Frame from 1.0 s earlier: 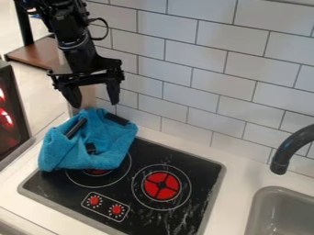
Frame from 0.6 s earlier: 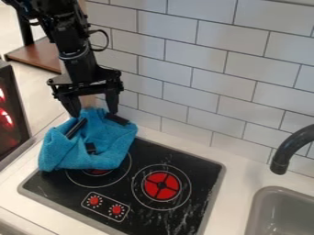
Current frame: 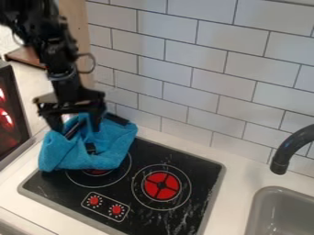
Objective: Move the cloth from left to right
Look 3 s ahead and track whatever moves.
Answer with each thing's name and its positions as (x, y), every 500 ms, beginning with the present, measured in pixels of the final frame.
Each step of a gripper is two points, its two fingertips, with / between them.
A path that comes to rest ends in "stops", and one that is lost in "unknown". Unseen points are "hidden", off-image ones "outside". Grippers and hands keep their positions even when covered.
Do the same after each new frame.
blue cloth: (87, 141) (87, 142) (92, 145) (110, 152) (130, 159) (137, 162) (144, 165)
black robot gripper: (60, 133)/(96, 131) (54, 149)/(92, 152) (60, 156)/(98, 156) (82, 165)/(121, 161) (105, 169)/(146, 165) (114, 164)/(154, 158) (123, 159)/(162, 151)

